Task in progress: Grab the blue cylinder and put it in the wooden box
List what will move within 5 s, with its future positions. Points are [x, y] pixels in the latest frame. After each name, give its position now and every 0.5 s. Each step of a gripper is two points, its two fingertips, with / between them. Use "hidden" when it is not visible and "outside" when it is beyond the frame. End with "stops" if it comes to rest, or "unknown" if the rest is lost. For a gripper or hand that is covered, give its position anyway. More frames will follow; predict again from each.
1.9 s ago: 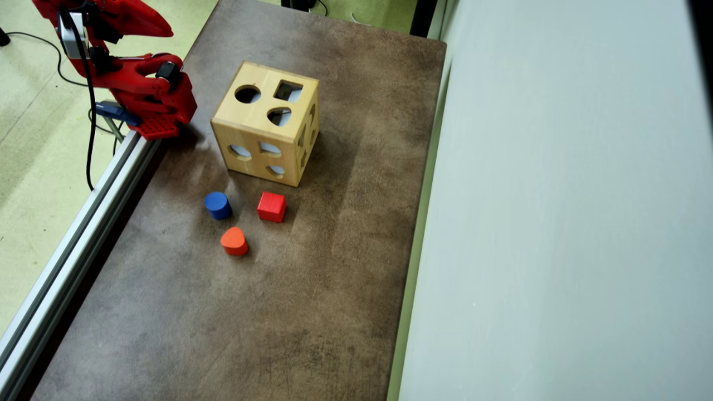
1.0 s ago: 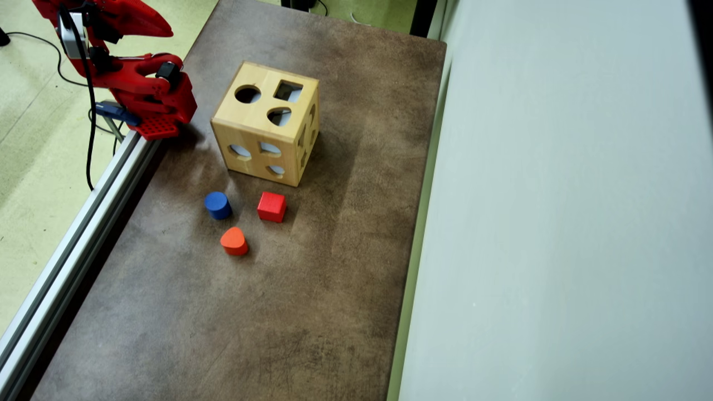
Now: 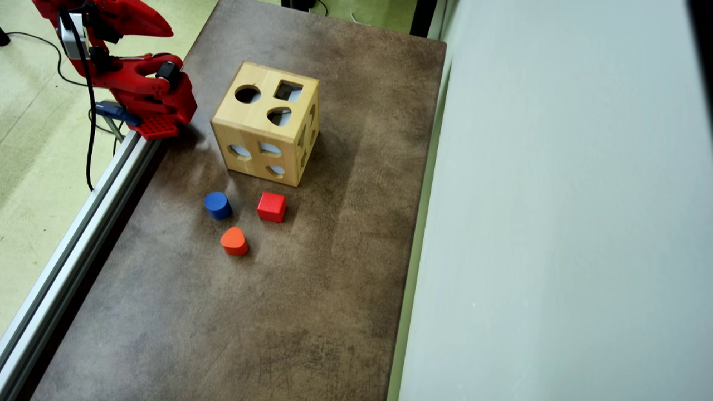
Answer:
gripper: [177, 37]/[177, 37] [196, 29]/[196, 28] [182, 94]/[183, 94] [146, 157]/[147, 158] [160, 191]/[161, 192] [185, 212]/[185, 212] [204, 195]/[205, 195] [206, 195]/[214, 196] [205, 192]/[224, 196] stops

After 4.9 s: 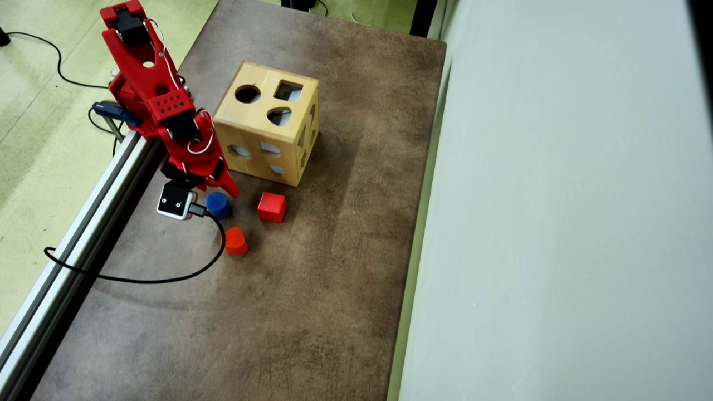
blue cylinder: [218, 205] [218, 205] [218, 205] [218, 205] [218, 205] [218, 205] [219, 204] [221, 173] [223, 134] [227, 100] [240, 87]
gripper: [205, 191]/[226, 199] [204, 190]/[224, 198] [205, 193]/[226, 202] [202, 198]/[222, 208] [205, 205]/[225, 214] [206, 207]/[226, 215] [210, 205]/[224, 210] [206, 196]/[220, 200] [192, 148]/[204, 146] [226, 107]/[240, 102] [238, 96]/[252, 91]

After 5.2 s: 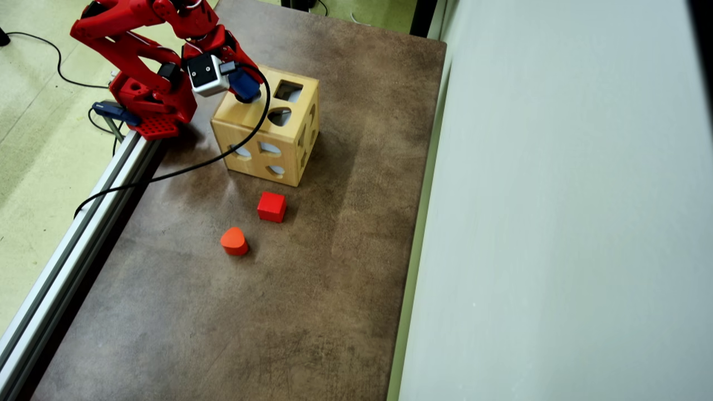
gripper: [241, 92]/[255, 87] [236, 91]/[251, 86] [236, 91]/[251, 86] [237, 94]/[252, 90] [238, 95]/[255, 91] [238, 95]/[264, 89] [239, 94]/[254, 90] [237, 91]/[242, 89] [240, 86]/[262, 78] [232, 67]/[257, 59] [225, 58]/[234, 54]

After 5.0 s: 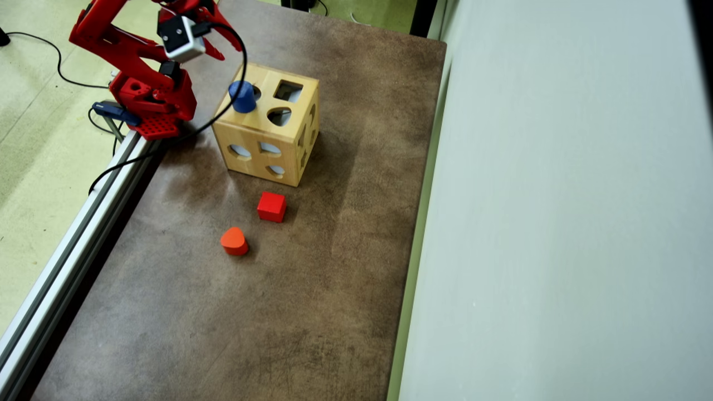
gripper: [226, 60]/[237, 55] [212, 73]/[213, 73] [209, 111]/[209, 111] [218, 131]/[218, 131] [243, 137]/[243, 137] [258, 122]/[258, 122] [252, 120]/[253, 120] [251, 112]/[251, 112] [248, 109]/[248, 108] [238, 100]/[238, 100] [241, 101]/[242, 101]

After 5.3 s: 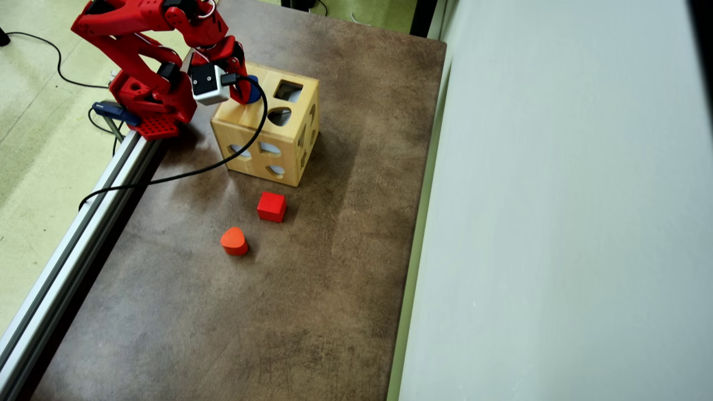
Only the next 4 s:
gripper: [243, 98]/[244, 98] [236, 96]/[236, 96] [230, 82]/[240, 75] [203, 50]/[206, 37] [180, 44]/[182, 34] [178, 44]/[179, 43] stops

